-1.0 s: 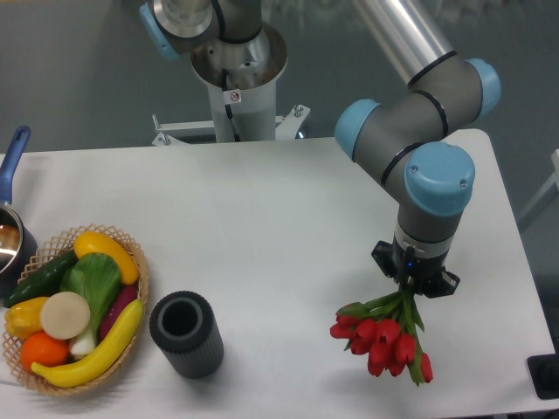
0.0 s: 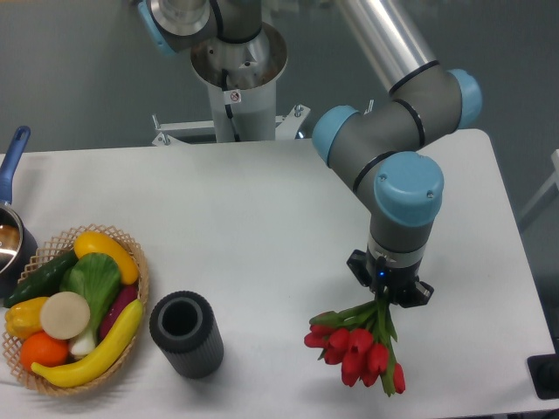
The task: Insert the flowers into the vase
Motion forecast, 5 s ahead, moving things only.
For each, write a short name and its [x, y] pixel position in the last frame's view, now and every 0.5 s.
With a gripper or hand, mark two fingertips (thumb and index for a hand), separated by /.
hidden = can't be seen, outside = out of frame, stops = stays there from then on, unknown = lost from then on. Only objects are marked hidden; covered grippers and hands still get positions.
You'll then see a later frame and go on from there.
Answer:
red tulip bouquet: [360, 345] [341, 361] [311, 377] [274, 376] [261, 354] [215, 306] [166, 276] [147, 273] [142, 284] [138, 291] [137, 291]
gripper: [385, 300]/[382, 299] [365, 313]/[363, 312] [334, 343]/[332, 342] [276, 358]/[274, 357] [273, 354]/[271, 352] [244, 326]/[242, 324] [171, 305]/[169, 303] [158, 303]/[155, 299] [154, 314]/[150, 309] [146, 318]/[143, 313] [149, 314]/[145, 308]

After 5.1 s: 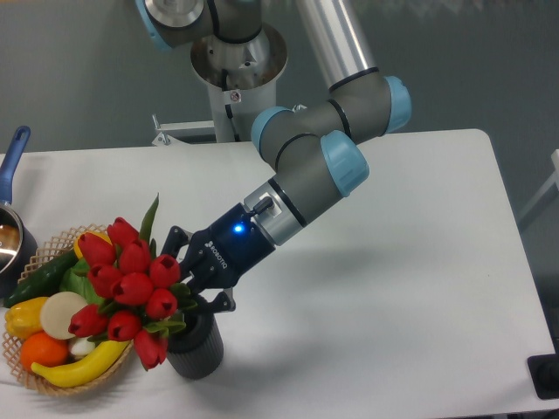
red tulip bouquet: [136, 291] [145, 294] [155, 302] [163, 307] [174, 311] [176, 310] [176, 310] [176, 310] [175, 275] [173, 211] [171, 183]
dark grey ribbed vase: [187, 334] [187, 334] [187, 334] [191, 330] [194, 328] [194, 327] [194, 327] [194, 327] [194, 300] [195, 251] [195, 229]
human hand: outside outside outside outside outside outside outside [210, 403]/[174, 379] [212, 364]/[172, 341] [216, 293]/[170, 272] outside
gripper: [150, 313]/[146, 307] [160, 316]/[155, 308] [172, 322]/[166, 314] [180, 325]/[173, 316] [191, 331]/[175, 308] [215, 332]/[182, 286] [232, 319]/[197, 275] [255, 311]/[218, 269] [300, 297]/[258, 260] [361, 286]/[314, 255] [407, 274]/[360, 252]

